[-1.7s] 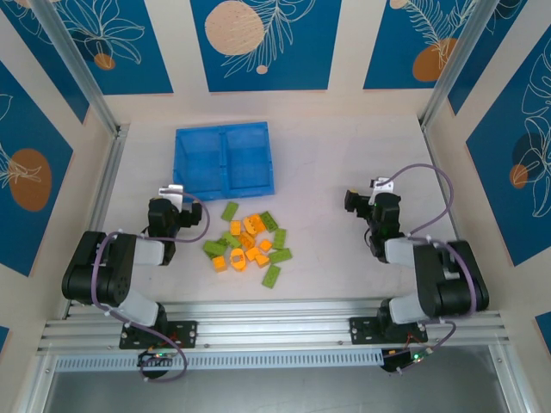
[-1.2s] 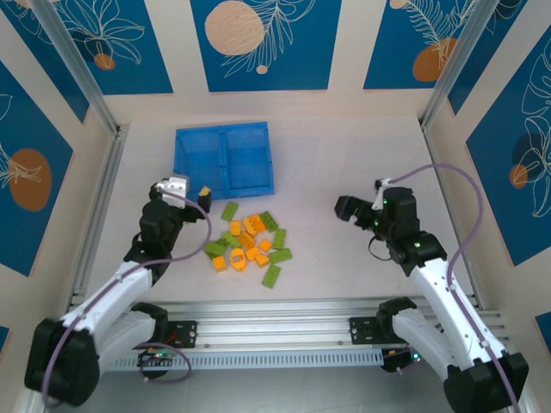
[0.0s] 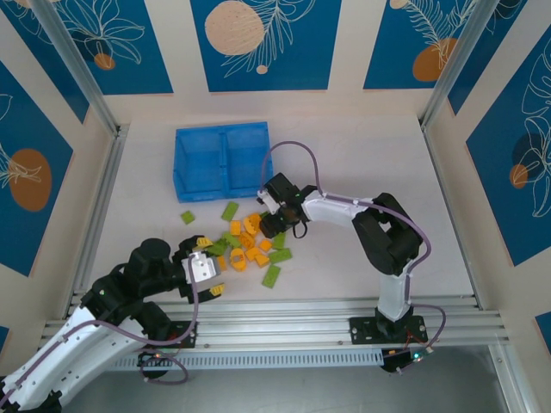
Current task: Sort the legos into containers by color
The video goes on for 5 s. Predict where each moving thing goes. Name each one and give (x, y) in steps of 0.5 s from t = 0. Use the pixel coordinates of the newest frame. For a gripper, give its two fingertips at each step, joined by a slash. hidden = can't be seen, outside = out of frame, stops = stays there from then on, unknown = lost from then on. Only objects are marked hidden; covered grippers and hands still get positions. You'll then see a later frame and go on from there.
long green lego brick: (269, 221) (269, 215) (264, 200) (258, 184) (252, 167) stops
square orange lego brick: (220, 264) (220, 264) (220, 264) (220, 264) (220, 264) (220, 264) (220, 264) hidden hidden hidden (203, 173)
robot's left gripper: (213, 246)/(223, 282) (213, 246)/(223, 282) (205, 237)/(221, 271) (201, 233)/(219, 266) (196, 230)/(217, 260) (196, 211)/(225, 215) (206, 261)/(229, 257) (207, 267)/(222, 264) (210, 241)/(219, 239) (185, 175)/(194, 173) (197, 170)/(209, 167)
robot's right gripper: (267, 230)/(280, 221) (269, 227)/(276, 222) (247, 166)/(256, 162) (239, 168)/(250, 164) (240, 156)/(254, 152) (280, 212)/(298, 204) (292, 235)/(314, 230) (293, 237)/(315, 233) (288, 235)/(309, 230) (289, 236)/(311, 231) (295, 239)/(316, 235)

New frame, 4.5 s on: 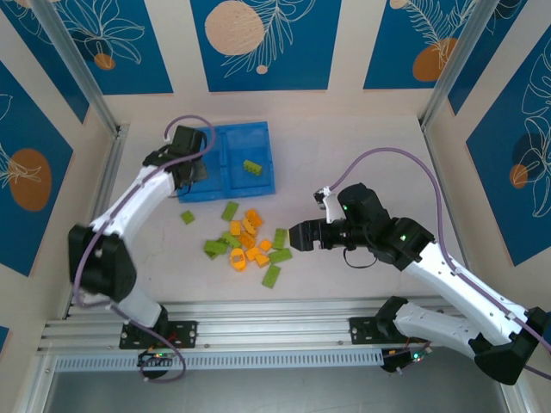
flat green lego plate: (279, 238) (279, 238) (279, 238) (280, 238) (283, 238) hidden hidden (247, 177) (253, 177) hidden (253, 177)
robot's left gripper: (185, 175)/(194, 172) (197, 170)/(209, 167) (201, 152)/(216, 151) (219, 240)/(231, 259) (217, 239)/(232, 270) (207, 231)/(226, 261) (187, 222)/(213, 248) (184, 221)/(212, 245) (198, 213)/(227, 213) (234, 215)/(260, 211) (247, 218)/(263, 215)
robot's right gripper: (289, 236)/(311, 231) (295, 239)/(316, 235) (288, 234)/(312, 232) (274, 234)/(296, 236) (280, 238)/(288, 239) (246, 198)/(255, 196) (242, 163)/(250, 161) (239, 171)/(252, 169) (267, 172)/(285, 168) (294, 226)/(315, 222) (297, 225)/(320, 221)

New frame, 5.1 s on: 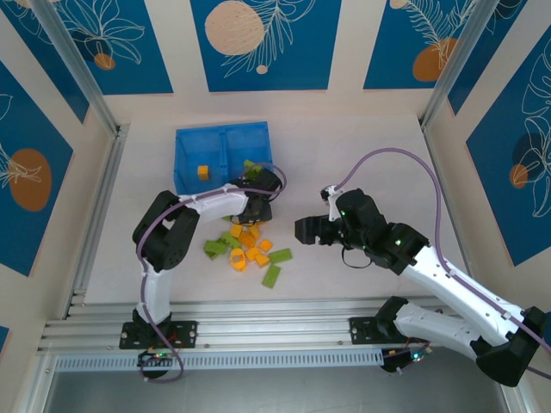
long orange lego brick: (255, 218) (256, 213) hidden hidden hidden hidden (209, 157) stops
curved orange lego brick: (253, 230) (247, 239) stops
robot's left gripper: (249, 217)/(262, 216) (253, 211)/(262, 211) (202, 157)/(212, 156) (195, 158)/(206, 157) (193, 159)/(208, 157) (227, 226)/(241, 244) (226, 248)/(234, 282) (225, 249)/(233, 284) (223, 246)/(232, 282) (188, 217)/(218, 238) (174, 231)/(208, 234)
robot's right gripper: (297, 225)/(321, 221) (298, 227)/(321, 223) (299, 227)/(322, 223) (302, 230)/(325, 227) (296, 231)/(320, 228) (285, 241)/(312, 242) (276, 247)/(300, 261) (282, 256)/(293, 263) (287, 231)/(296, 235) (244, 166)/(253, 163) (239, 163)/(253, 161)

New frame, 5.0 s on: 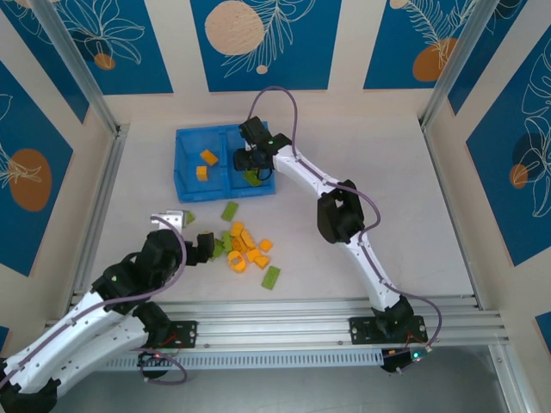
square green lego brick: (188, 217) hidden hidden hidden hidden hidden hidden hidden hidden (236, 167) (236, 167)
robot's left gripper: (174, 232)/(208, 234) (177, 235)/(210, 231) (173, 231)/(199, 218) (182, 220)/(196, 213) (184, 222)/(190, 220) (229, 188)/(236, 188) (245, 154)/(251, 154) (242, 152)/(257, 153) (241, 218)/(256, 221) (243, 235)/(255, 237) (240, 234)/(254, 236)
robot's right gripper: (239, 163)/(253, 161) (245, 153)/(260, 151) (284, 212)/(306, 199) (299, 233)/(321, 222) (296, 230)/(318, 221) (292, 222)/(315, 216) (309, 229)/(333, 223) (312, 232)/(336, 227) (295, 231)/(320, 226) stops

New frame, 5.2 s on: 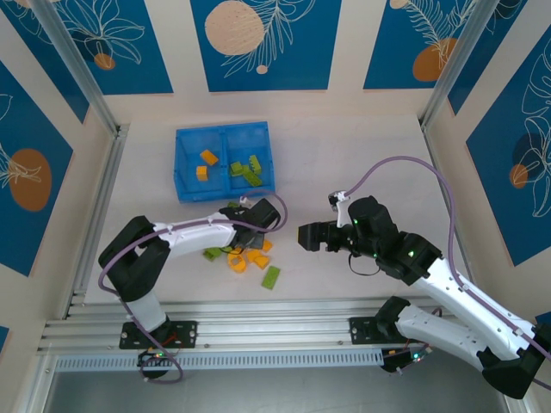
robot's left gripper: (240, 235)/(255, 237) (236, 237)/(252, 240) (248, 237)/(255, 239) (250, 221)/(257, 223) (196, 150)/(203, 149) (203, 159)/(213, 158) (200, 150)/(213, 149) (195, 220)/(214, 235) (190, 227)/(216, 248) stops
robot's right gripper: (299, 230)/(324, 226) (300, 230)/(325, 226) (300, 231)/(325, 226) (300, 231)/(325, 227) (299, 232)/(323, 228) (300, 233)/(324, 229) (291, 231)/(317, 227) (235, 211)/(264, 209) (217, 206)/(240, 204) (225, 214)/(240, 212) (231, 216)/(240, 215)

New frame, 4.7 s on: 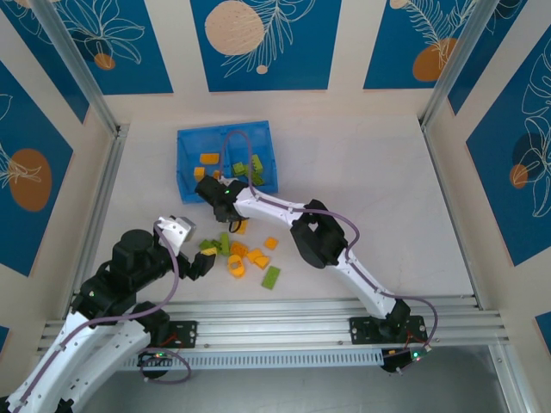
stepped orange lego brick: (241, 226) (243, 228) (244, 229) (244, 229) (244, 229) (244, 229) hidden hidden hidden hidden (213, 153)
robot's left gripper: (187, 227)/(214, 248) (195, 230)/(219, 254) (194, 227)/(219, 252) (190, 226)/(216, 249) (183, 227)/(213, 240) (220, 231)/(246, 240) (241, 225)/(257, 236) (245, 229)/(252, 233) (225, 185)/(234, 188) (196, 152)/(204, 151) (194, 155)/(208, 153)
robot's right gripper: (228, 213)/(238, 212) (230, 210)/(239, 209) (234, 163)/(244, 160) (239, 149)/(255, 144) (244, 150)/(261, 144) (279, 237)/(298, 228) (288, 248)/(309, 243) stops

